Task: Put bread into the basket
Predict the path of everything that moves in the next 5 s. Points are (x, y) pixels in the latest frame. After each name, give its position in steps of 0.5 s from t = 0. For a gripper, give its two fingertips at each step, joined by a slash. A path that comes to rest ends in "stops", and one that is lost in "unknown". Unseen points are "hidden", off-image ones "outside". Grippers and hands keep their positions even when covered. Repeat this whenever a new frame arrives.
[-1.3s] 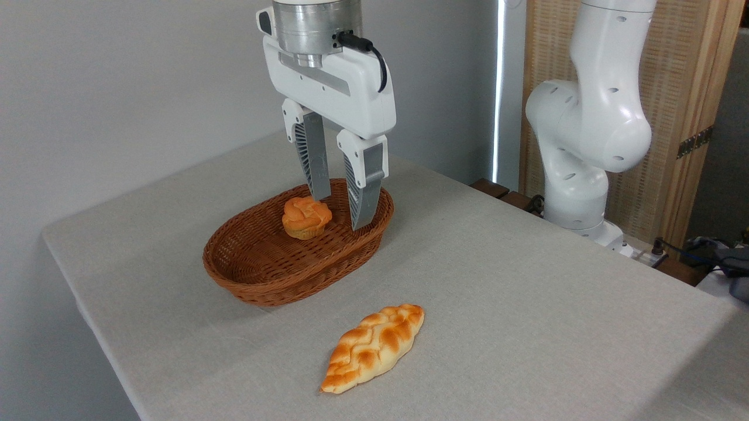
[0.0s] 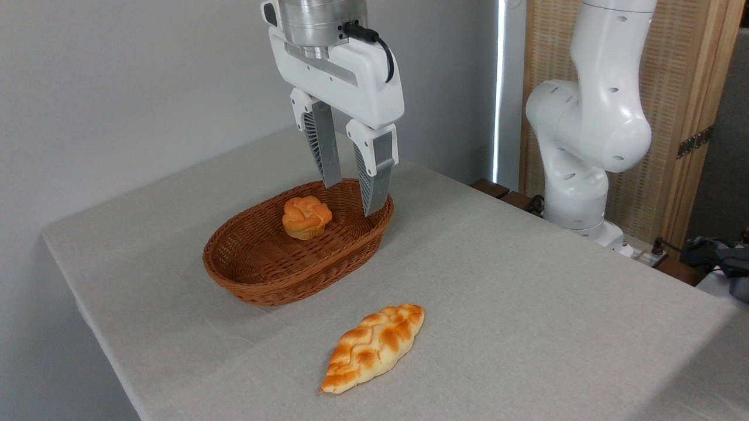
long braided bread: (373, 347) (373, 347) (373, 347) (373, 347) (373, 347) (373, 347) (373, 347) (373, 347) (373, 347) (373, 347) (360, 330)
robot gripper: (332, 185)/(373, 214) (339, 191)/(382, 220) (343, 195)/(387, 223) (343, 194)/(389, 223) (342, 197)/(388, 228) (333, 216)/(377, 247) (326, 272)/(370, 303) (331, 316)/(374, 349) (338, 337)/(382, 372) (342, 345)/(385, 380) (330, 327)/(370, 361)

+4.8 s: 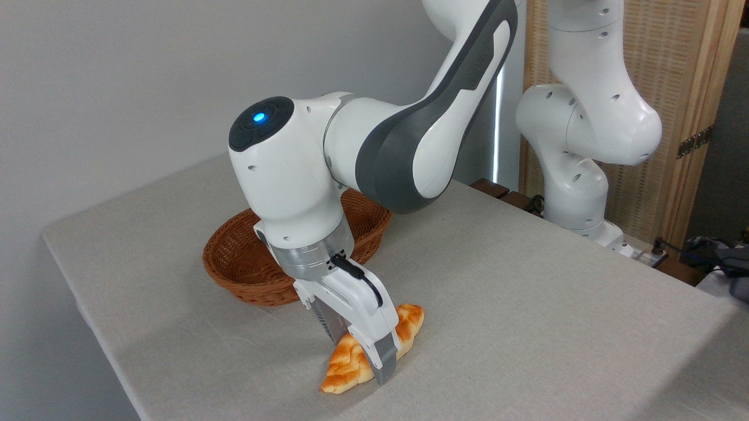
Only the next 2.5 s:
long braided bread: (373, 347) (341, 304) (309, 260) (280, 220) (274, 232) (276, 249)
robot gripper: (342, 345)/(385, 380) (313, 301)/(348, 331) (285, 257)/(311, 282) (259, 216)/(277, 237) (253, 201)/(276, 226) (267, 206)/(300, 232)

